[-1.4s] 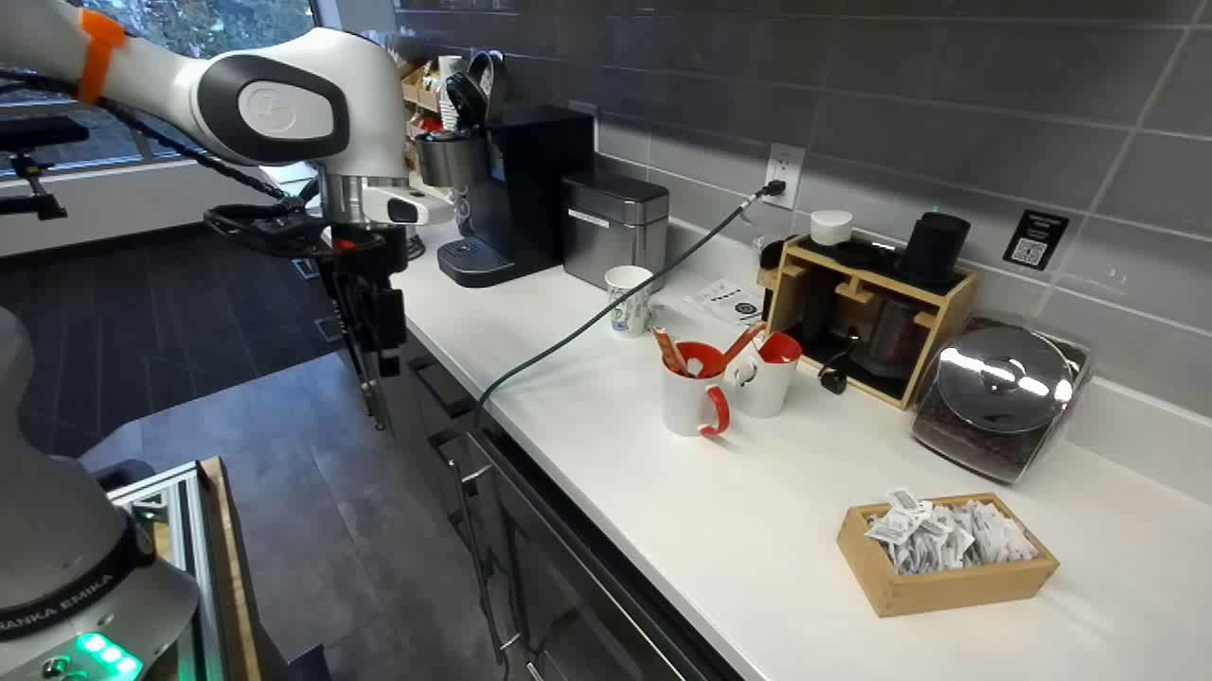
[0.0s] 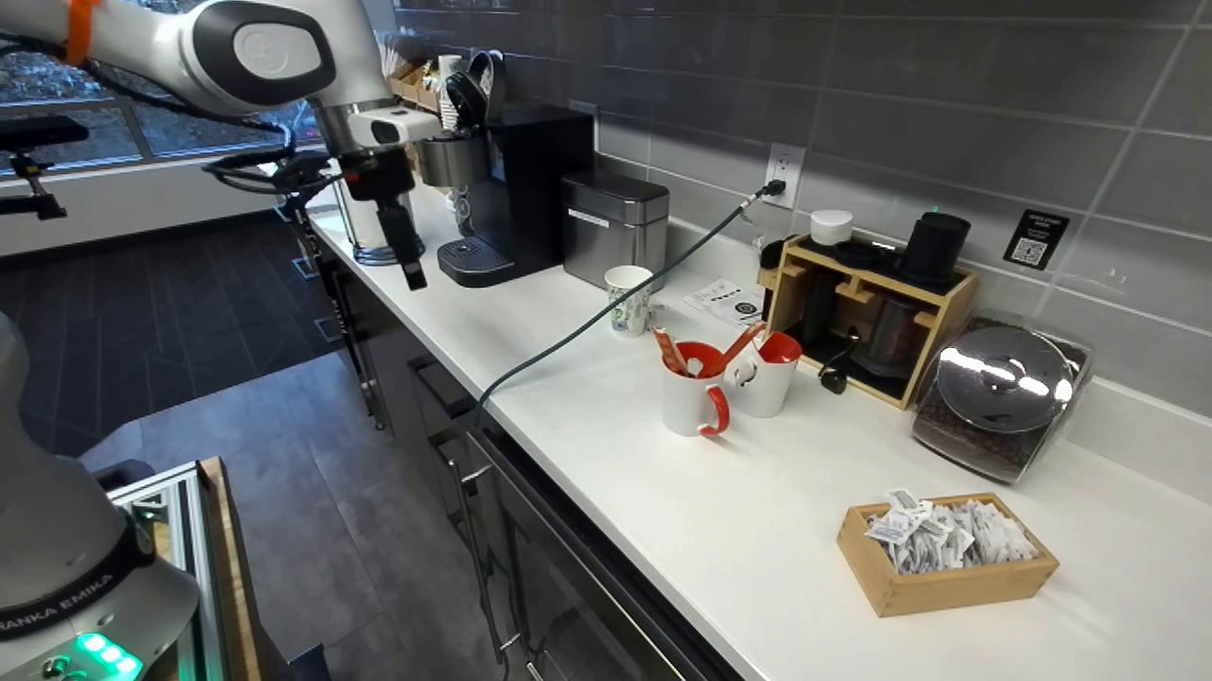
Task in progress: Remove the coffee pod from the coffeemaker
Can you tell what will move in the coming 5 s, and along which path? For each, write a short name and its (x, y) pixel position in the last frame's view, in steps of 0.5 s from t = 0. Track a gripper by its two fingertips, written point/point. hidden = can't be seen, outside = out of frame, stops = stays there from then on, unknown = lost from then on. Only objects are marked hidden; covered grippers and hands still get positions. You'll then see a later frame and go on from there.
gripper: (421, 290)/(412, 273) (426, 180)/(407, 168) (422, 158)/(398, 148) (425, 135)/(402, 122) (436, 121)/(411, 118) (436, 116)/(412, 115) (451, 128)/(429, 124) (450, 127)/(435, 123) (438, 124)/(436, 123) (444, 117)/(435, 113) (449, 122)/(430, 115)

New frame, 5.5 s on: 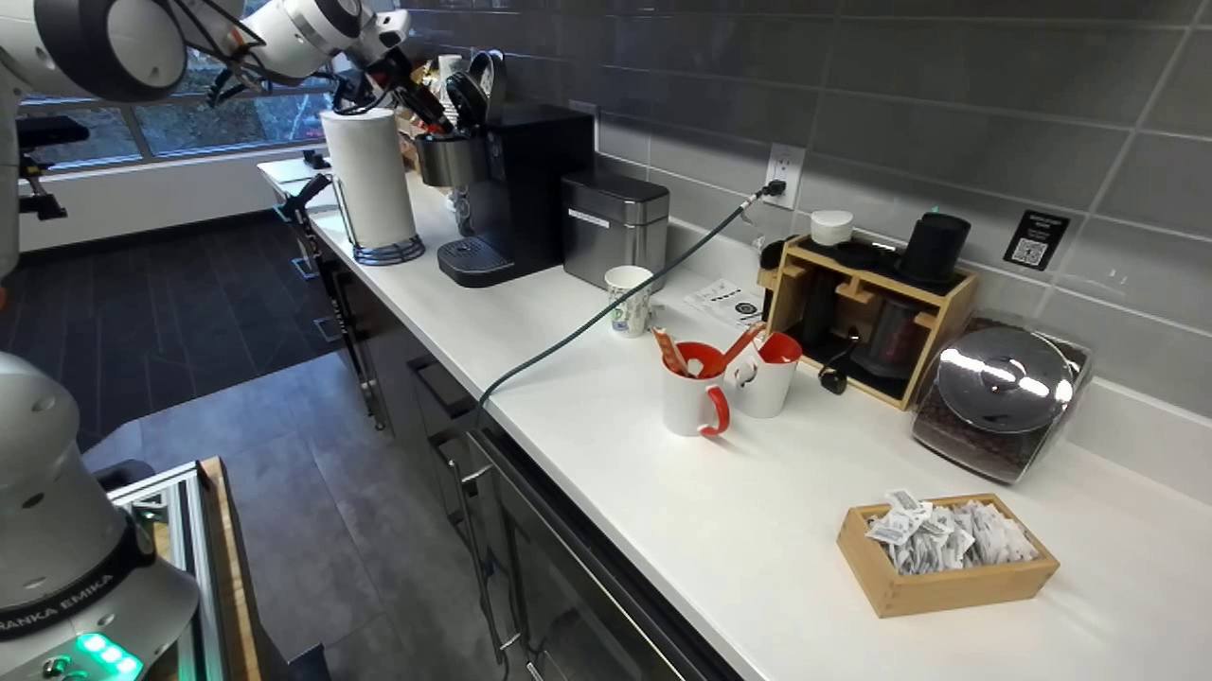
white coffee pod: (443, 140) (443, 139) (443, 139) (440, 133) (423, 113) (426, 138) (456, 206) (490, 281) (511, 329) (515, 336) (517, 340)
gripper: (452, 129)/(433, 122) (453, 135)/(436, 129) (451, 134)/(441, 130) (448, 121)/(437, 118) (422, 94)/(410, 91) (421, 122)/(413, 118) (460, 213)/(456, 206) (496, 308)/(497, 297) (509, 322)/(515, 309) (513, 332)/(520, 318) (509, 324)/(520, 302)

